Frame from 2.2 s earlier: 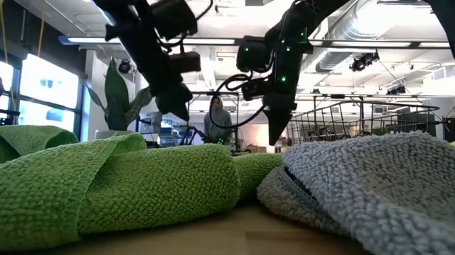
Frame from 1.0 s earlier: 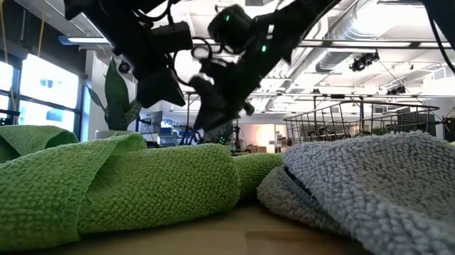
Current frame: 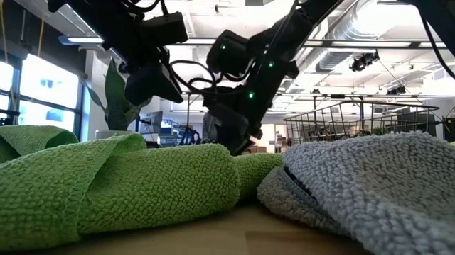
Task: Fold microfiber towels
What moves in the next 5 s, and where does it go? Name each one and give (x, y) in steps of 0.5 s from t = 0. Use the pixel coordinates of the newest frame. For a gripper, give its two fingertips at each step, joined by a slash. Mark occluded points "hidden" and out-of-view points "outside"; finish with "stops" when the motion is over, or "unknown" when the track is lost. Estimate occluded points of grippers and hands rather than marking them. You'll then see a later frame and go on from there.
pale lime towel: hidden hidden hidden hidden hidden hidden hidden hidden (288, 147) (267, 143) (240, 139)
wire basket: (361, 132) (361, 132) (361, 132) (355, 132) (347, 133) stops
robot's left gripper: (182, 93)/(182, 99) (175, 100)/(176, 106) (177, 131)/(178, 133) (152, 166)/(153, 167) (128, 176)/(128, 177) (138, 170)/(138, 172) (139, 169)/(140, 171) (141, 166)/(141, 168) (150, 132)/(151, 131) (149, 116)/(148, 113) (137, 114)/(134, 111)
robot's right gripper: (216, 170)/(222, 170) (227, 130)/(230, 136) (301, 141)/(302, 138) (310, 149)/(315, 147) (291, 158)/(299, 159) (287, 169)/(299, 171) (282, 170)/(290, 171) (287, 171)/(287, 171) (300, 142)/(300, 142) (252, 124)/(252, 124) (227, 121)/(227, 121)

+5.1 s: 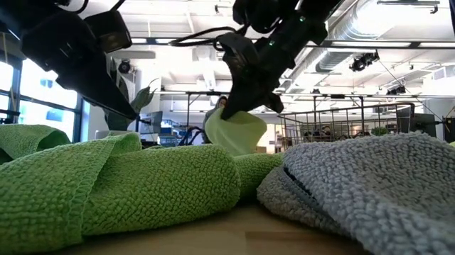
pale lime towel: (235, 138) (213, 139) (207, 140) (196, 149) (192, 153) (187, 152) (181, 151) (181, 151) (182, 151) (183, 151) (197, 151)
robot's left gripper: (136, 117)/(133, 114) (132, 121)/(130, 118) (131, 122)/(128, 120) (131, 122)/(128, 120) (132, 121)/(130, 118) (134, 119)/(132, 116) (141, 118)/(141, 116) (156, 147)/(159, 145) (148, 153)/(153, 146) (150, 155)/(154, 153) (179, 161)/(183, 161)
robot's right gripper: (223, 118)/(223, 118) (198, 121)/(198, 121) (192, 120)/(194, 122) (191, 101)/(199, 115) (213, 144)/(221, 147) (168, 93)/(171, 107) (218, 143)/(224, 147) (238, 130)/(242, 134) (231, 127)/(232, 129) (220, 130)/(220, 130) (234, 168)/(235, 166)

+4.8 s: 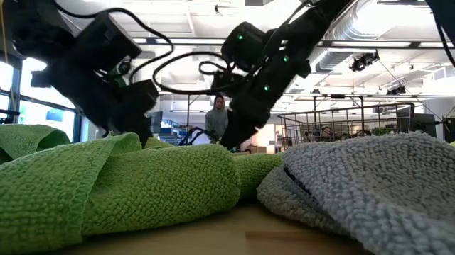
pale lime towel: (183, 151) (212, 152) (217, 152) (217, 152) (217, 152) (217, 152) (223, 152) (229, 152) (247, 152) (250, 152) (255, 152)
robot's left gripper: (162, 163)/(166, 162) (199, 135)/(204, 132) (166, 150)/(173, 145) (182, 167)/(189, 162) (190, 163)/(202, 152) (191, 176)/(207, 162) (198, 173)/(214, 160) (213, 159)/(227, 147) (224, 151)/(233, 140) (221, 154)/(223, 153) (230, 172)/(234, 175)
robot's right gripper: (218, 156)/(219, 156) (252, 157)/(252, 155) (282, 138)/(279, 136) (288, 139)/(288, 139) (279, 127)/(279, 129) (267, 144)/(268, 146) (247, 136)/(248, 139) (248, 147)/(249, 150) (270, 146)/(271, 150) (291, 144)/(301, 155) (292, 164)/(311, 174)

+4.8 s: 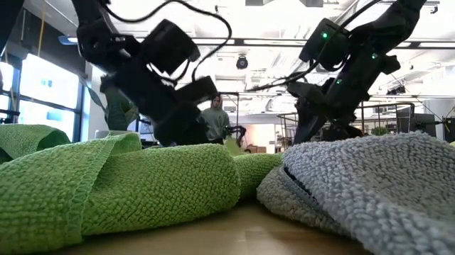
pale lime towel: (250, 152) (261, 152) (266, 151) (270, 150) (285, 139) (324, 110) (325, 104) (320, 106) (322, 113) (323, 120) (321, 119)
robot's left gripper: (222, 165)/(223, 168) (230, 173)/(234, 176) (237, 169)/(242, 172) (232, 159)/(238, 158) (216, 111)/(222, 104) (212, 93)/(217, 84) (209, 94)/(215, 87) (205, 98)/(210, 93) stops
robot's right gripper: (294, 151)/(310, 163) (283, 161)/(301, 173) (289, 165)/(299, 172) (298, 168)/(298, 168) (284, 128)/(284, 129) (325, 87)/(325, 87) (328, 96)/(328, 96) (317, 109)/(317, 109) (321, 118)/(321, 118) (322, 119)/(322, 119) (318, 97)/(318, 97)

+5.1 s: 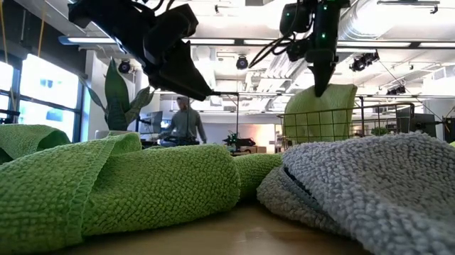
pale lime towel: (320, 118) (321, 126) (322, 133) (324, 138) (325, 146) (326, 149) hidden hidden hidden hidden hidden
robot's left gripper: (205, 98)/(210, 94) (205, 98)/(210, 94) (204, 98)/(210, 94) (205, 98)/(211, 95) (205, 98)/(211, 95) (205, 98)/(211, 95) (205, 98)/(211, 95) (204, 93)/(209, 89) (205, 83)/(210, 76) (203, 80)/(210, 75) (203, 80)/(209, 75)
robot's right gripper: (318, 97)/(318, 97) (319, 115)/(319, 115) (316, 106)/(316, 106) (327, 131)/(327, 131) (331, 144)/(331, 144) (336, 141)/(337, 137) (320, 99)/(324, 102) (431, 79)/(425, 91) outside (373, 146)/(371, 147) (402, 72)/(398, 89)

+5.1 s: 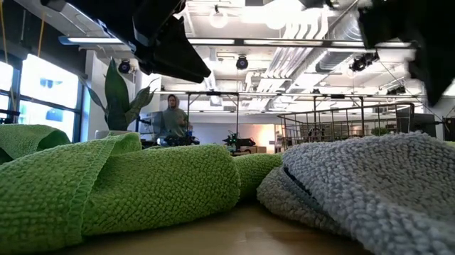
yellow towel: (453, 146) hidden hidden hidden (302, 155) (302, 155) (300, 155) stops
green towel: (124, 188) (124, 188) (124, 188) (124, 188) (124, 188) (124, 188) (127, 181) (127, 177) (116, 182) (103, 184) (89, 186)
gray towel: (371, 187) (371, 187) (371, 187) (371, 187) (371, 187) (371, 187) (370, 188) (369, 189) (364, 192) stops
robot's left gripper: (203, 80)/(209, 75) (203, 79)/(209, 75) (203, 79)/(209, 74) (199, 74)/(202, 69) (200, 72)/(203, 66) (201, 89)/(193, 91) (214, 146)/(207, 164) (208, 159)/(203, 174) (157, 165)/(147, 181) (151, 94)/(135, 91) (101, 187)/(66, 188)
robot's right gripper: (445, 100)/(443, 113) (432, 188)/(428, 187) (277, 152)/(284, 151) (267, 108)/(272, 113) (292, 77)/(285, 85) (293, 76)/(286, 84) (293, 76)/(286, 84) (291, 75)/(285, 84) (289, 74)/(286, 86) (288, 75)/(286, 87) (308, 97)/(307, 110)

